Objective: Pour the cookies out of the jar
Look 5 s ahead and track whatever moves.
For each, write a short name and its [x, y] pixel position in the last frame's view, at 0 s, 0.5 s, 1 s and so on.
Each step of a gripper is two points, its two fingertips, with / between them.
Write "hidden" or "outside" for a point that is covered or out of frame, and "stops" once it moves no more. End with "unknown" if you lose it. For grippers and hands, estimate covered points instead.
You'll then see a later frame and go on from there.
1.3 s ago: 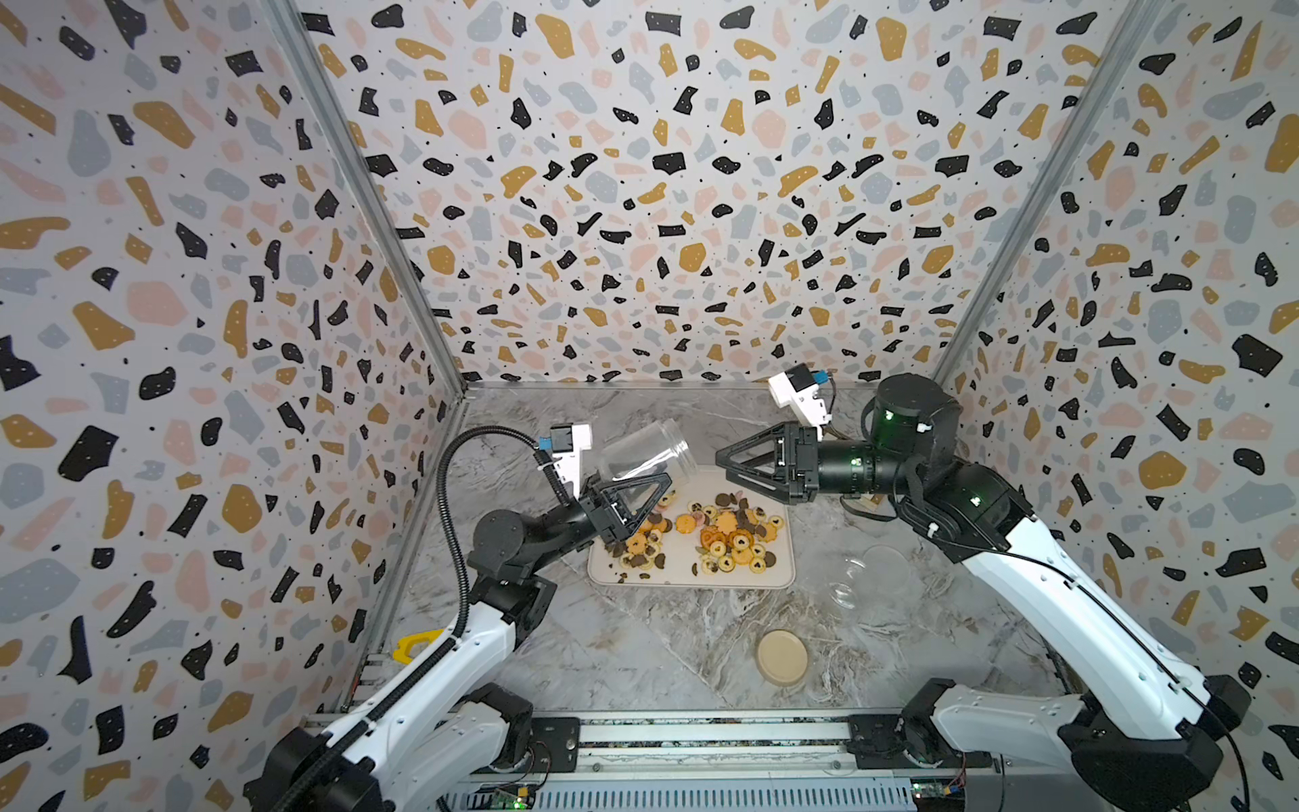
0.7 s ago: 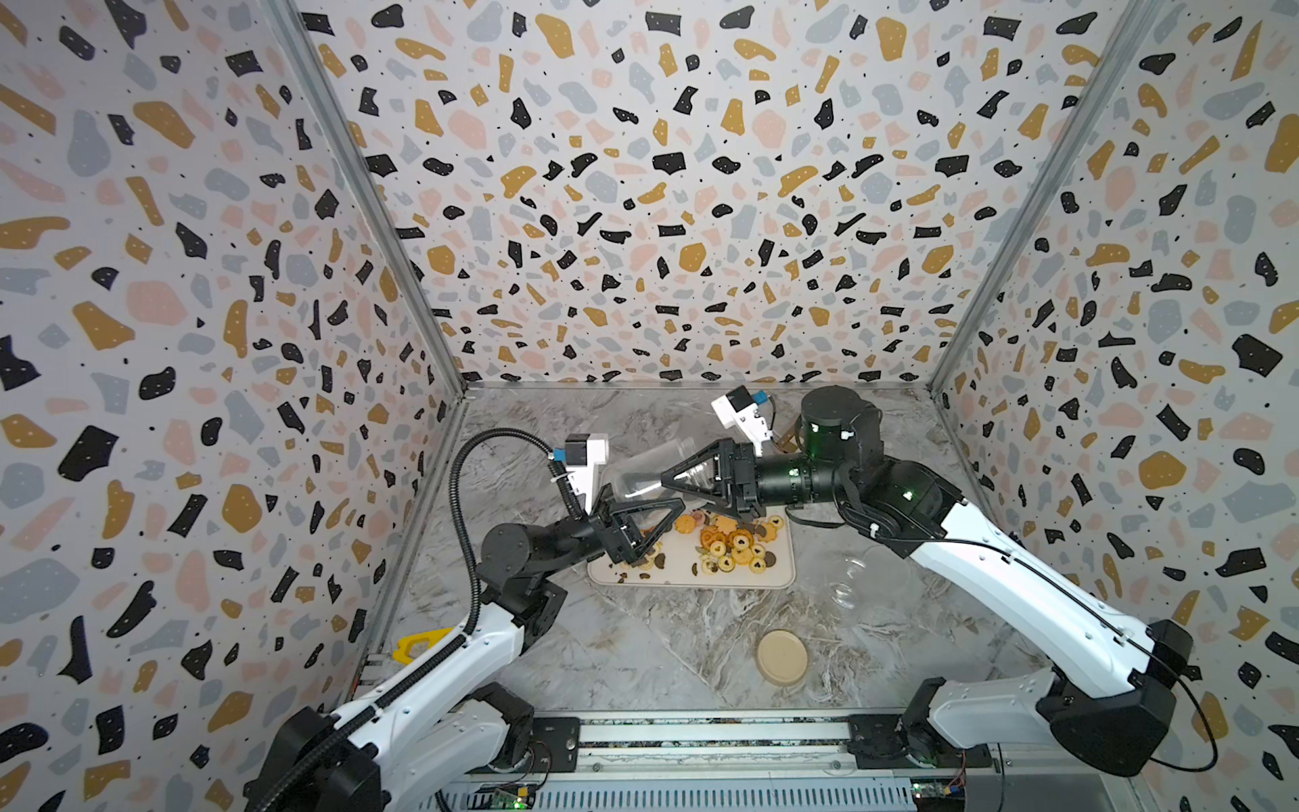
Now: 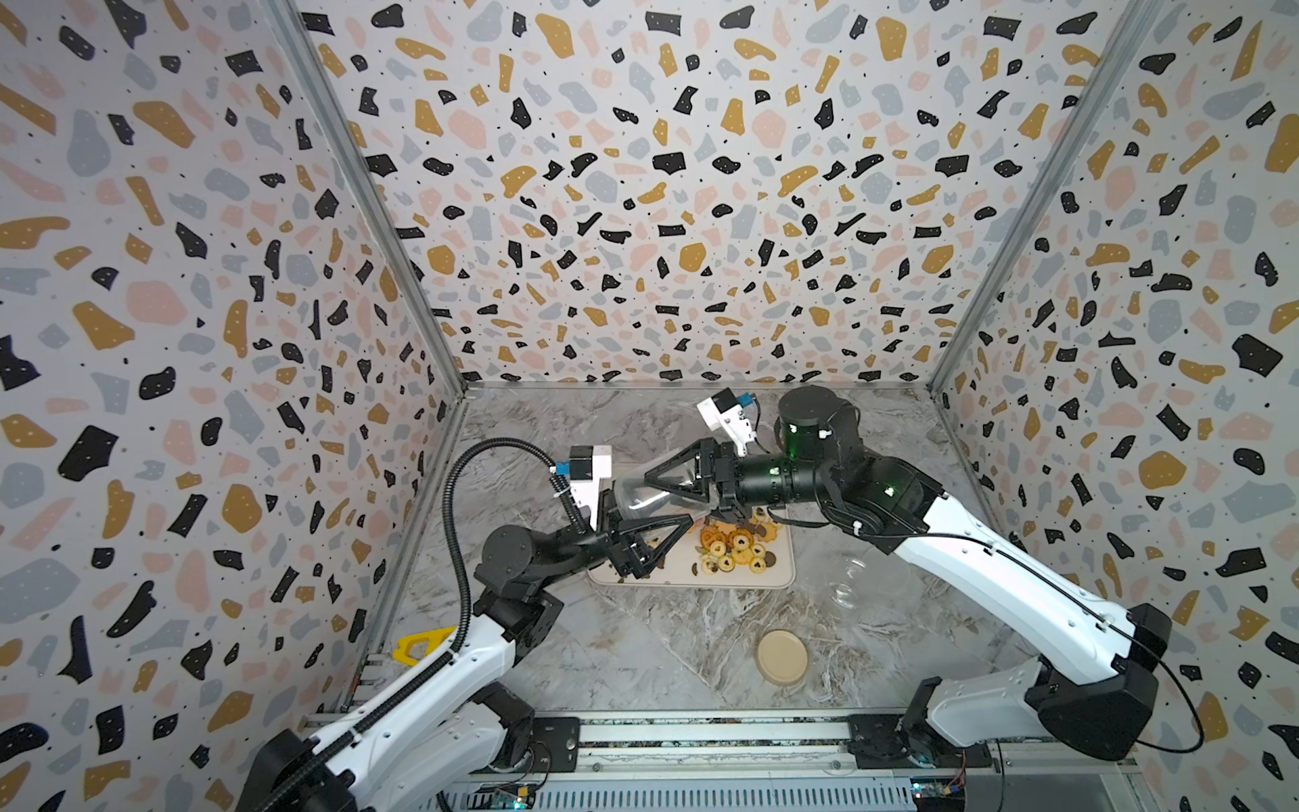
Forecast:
clear plastic jar: [656, 489] [658, 495] [672, 505] hidden hidden hidden hidden hidden [680, 639] stops
robot's left gripper: [684, 486]/[691, 521] [687, 493]/[699, 528] [677, 508]/[707, 537] [599, 501]/[647, 516] [518, 536]/[581, 529] [533, 554]/[591, 541] [540, 559]/[596, 546] [542, 559]/[598, 546] [509, 521]/[572, 511] [475, 510]/[536, 499] [473, 527]/[528, 512]
robot's right gripper: [644, 482]/[667, 501] [648, 489]/[671, 505] [656, 492]/[686, 511] [675, 498]/[712, 506] [677, 647]/[724, 620] [669, 664]/[715, 634] [659, 655]/[703, 627] [646, 638]/[697, 606] [802, 497]/[873, 486] [953, 491]/[1016, 525] [936, 538]/[988, 574]

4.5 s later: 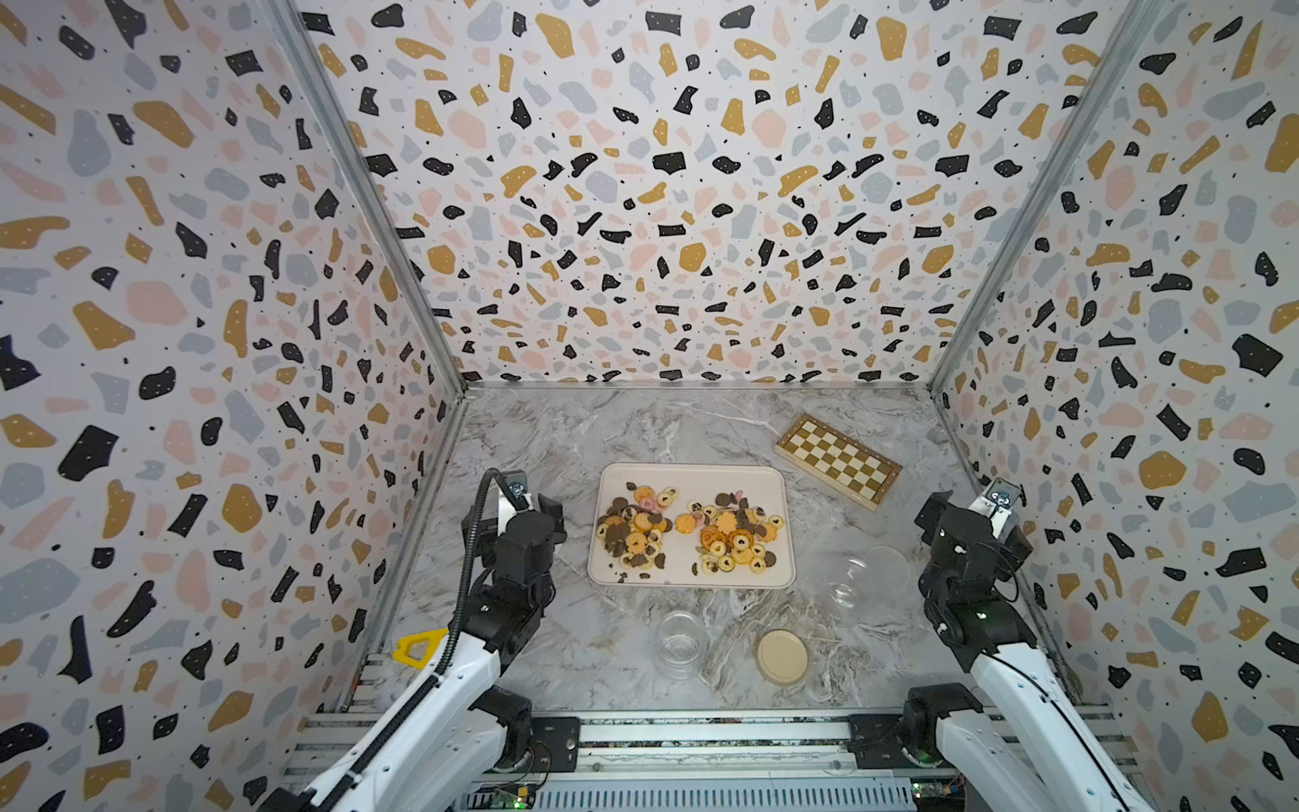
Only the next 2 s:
robot's left gripper: [474, 510]/[536, 499] [475, 527]/[530, 513] [504, 512]/[556, 507] stops
robot's right gripper: [954, 494]/[1015, 529] [933, 539]/[985, 574] [870, 506]/[922, 516] [859, 497]/[911, 502] [859, 497]/[912, 502]

